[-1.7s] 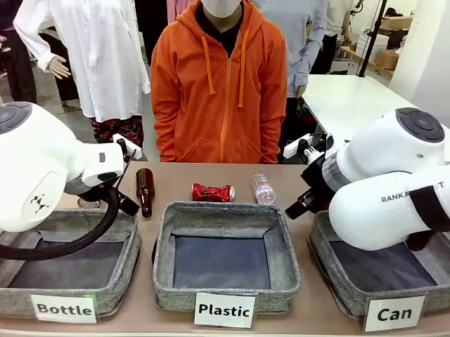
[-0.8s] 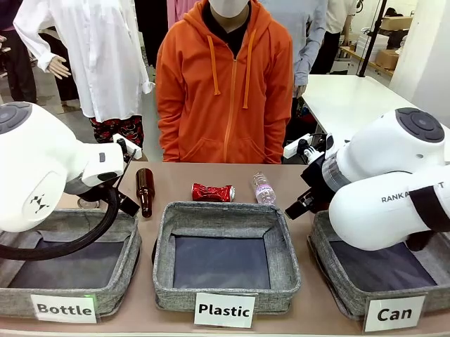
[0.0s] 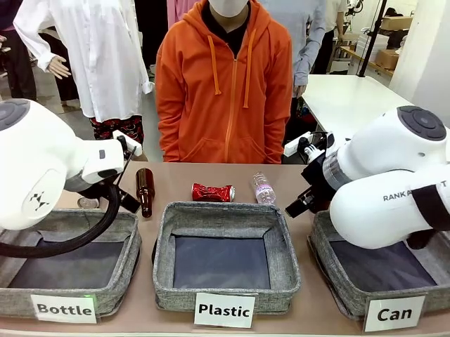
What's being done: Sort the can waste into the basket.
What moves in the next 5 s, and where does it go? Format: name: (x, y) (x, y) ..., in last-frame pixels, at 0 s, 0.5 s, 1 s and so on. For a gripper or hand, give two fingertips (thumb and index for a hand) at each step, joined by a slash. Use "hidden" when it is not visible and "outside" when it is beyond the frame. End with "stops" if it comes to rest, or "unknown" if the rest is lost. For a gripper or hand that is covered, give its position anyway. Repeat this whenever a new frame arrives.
brown glass bottle: (323, 184) (323, 184) (323, 184) (323, 184) (323, 184) (323, 184) (323, 184) (323, 184) (285, 162) (228, 131) (205, 126)
hand on the right: outside outside outside outside outside (244, 152)/(247, 158) (284, 154)/(298, 153) (311, 177)/(332, 175) (277, 169)/(287, 172) (229, 136)/(224, 144) (224, 131)/(216, 143)
robot's left gripper: (136, 209)/(111, 193) (129, 175)/(100, 171) outside outside outside outside (81, 154)/(52, 159) (79, 151)/(54, 157) (95, 154)/(68, 152) (100, 174)/(73, 168) (106, 184)/(80, 181)
robot's right gripper: (311, 194)/(288, 211) (349, 165)/(321, 173) (446, 171)/(438, 151) outside outside stops

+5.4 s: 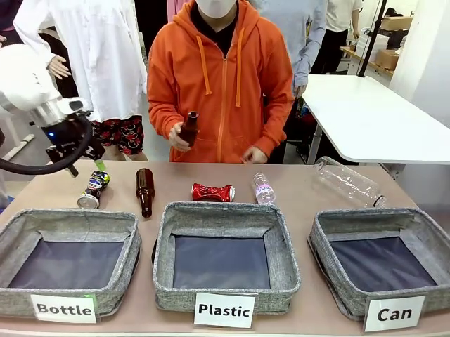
black and green drink can: (94, 190) (94, 190) hidden hidden (94, 190) (94, 190) (94, 190) (94, 190) (92, 190) (91, 188) (81, 171)
brown glass bottle: (187, 131) (112, 191) (92, 251) (101, 259) stops
large clear plastic bottle: (349, 183) (349, 183) (349, 183) (349, 183) (349, 183) (349, 183) (349, 183) (349, 183) (349, 183) (348, 181) (329, 176)
hand on the left: (180, 131)/(189, 145) (130, 190)/(97, 187) (105, 227)/(75, 237) (137, 189)/(121, 197) (188, 138)/(184, 142) outside outside outside outside outside outside
hand on the right: (243, 158)/(246, 162) outside outside outside outside outside outside outside (274, 159)/(286, 161) (319, 169)/(344, 165) (303, 165)/(328, 161)
robot's left gripper: (103, 171)/(78, 176) (29, 121)/(22, 136) outside outside outside (83, 178)/(66, 180) (110, 172)/(84, 172) (108, 183)/(79, 184) (105, 190)/(89, 191) (104, 190)/(91, 191) (98, 170)/(86, 170)

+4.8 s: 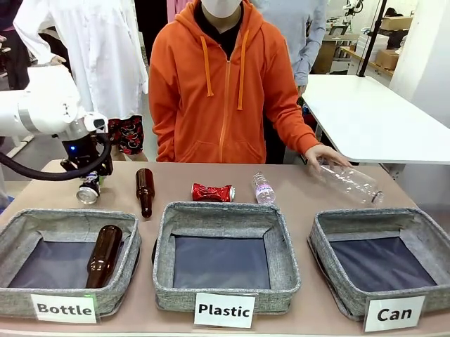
black and green drink can: (91, 185) (67, 149) (43, 192) (107, 198) (100, 192) (143, 198) (250, 218) (358, 238) (385, 232) (405, 206) (399, 221)
large clear plastic bottle: (346, 180) (302, 171) (229, 230) (223, 248) (221, 256) stops
hand on the right: (318, 171)/(342, 167) (281, 155)/(307, 153) (236, 190)/(244, 212) (252, 183)/(255, 194) (248, 165)/(251, 171) outside outside outside outside outside outside
robot's left gripper: (102, 186)/(91, 186) (83, 153)/(73, 152) (60, 199)/(59, 192) (135, 212)/(138, 203) (105, 200)/(107, 191) (144, 195)/(145, 184) (305, 168)/(298, 157) (396, 251)/(388, 237) (404, 238)/(397, 224) (423, 207)/(414, 194) (423, 222)/(406, 193)

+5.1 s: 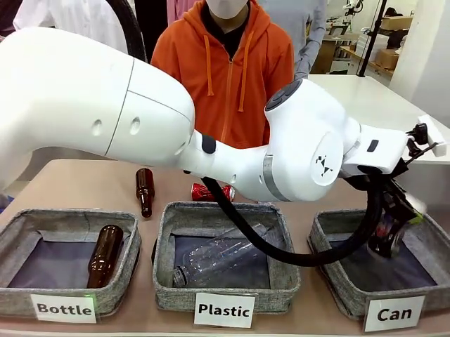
black and green drink can: (397, 226) (418, 268) (421, 272) (423, 275) stops
brown glass bottle: (145, 191) (145, 191) (145, 191) (145, 191) (145, 191) (145, 191) (145, 189) (135, 168) (81, 209) (69, 236) (67, 255)
hand on the left: outside outside outside (155, 175)/(145, 182) (155, 181)/(143, 186) (156, 189)/(139, 193) (156, 185)/(135, 191) (147, 165)/(122, 171) (99, 201)/(62, 208) (86, 219)/(54, 231) (82, 230)/(58, 246)
robot's left gripper: (419, 219)/(406, 196) (426, 221)/(404, 189) (380, 222)/(357, 195) (248, 177)/(230, 160) (62, 154)/(53, 166) (1, 148)/outside (9, 148)/(6, 171) (22, 151)/(21, 175) outside outside outside
robot's right gripper: outside outside outside outside (415, 175)/(429, 128) (399, 178)/(408, 134) (402, 175)/(412, 130) stops

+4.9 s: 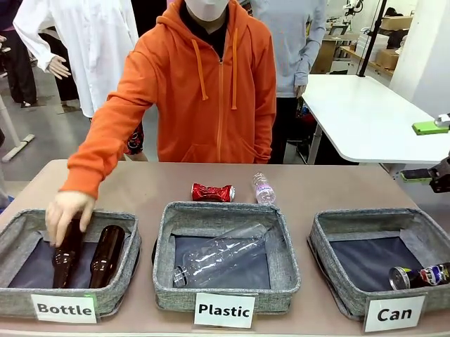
small plastic bottle with pink label: (264, 191) (264, 191) (264, 191) (264, 191) (264, 191) (264, 191) (264, 191) (262, 191) (240, 191) (205, 215) (197, 234)
hand on the right: outside outside outside outside outside outside (252, 163)/(259, 172) (250, 176)/(261, 181) (238, 178)/(245, 185) (205, 200)/(210, 211) (218, 177)/(219, 184)
robot's left gripper: outside outside (68, 169)/(56, 185) (56, 166)/(46, 183) stops
robot's right gripper: (401, 175)/(412, 130) (401, 175)/(412, 130) (401, 175)/(412, 130) (400, 179)/(408, 135) (343, 179)/(307, 158) (328, 166)/(286, 160) (308, 147)/(270, 142) (270, 142)/(237, 144) (384, 160)/(349, 151) (405, 185)/(377, 162) (360, 169)/(331, 154)

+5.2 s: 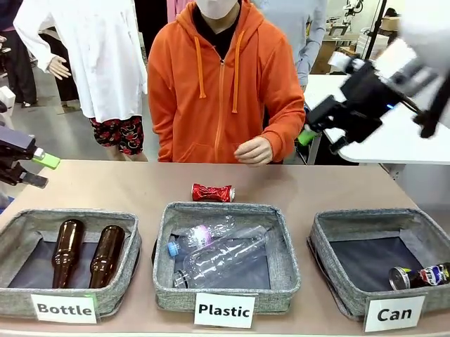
robot's right gripper: (330, 151)/(301, 141) (354, 146)/(323, 136) (352, 151)/(319, 141) (268, 141)/(236, 144) (231, 176)/(197, 180) (228, 177)/(194, 181) (235, 167)/(205, 172) (235, 167)/(205, 172) (236, 167)/(206, 173) (214, 163)/(192, 175) (214, 172)/(205, 190)

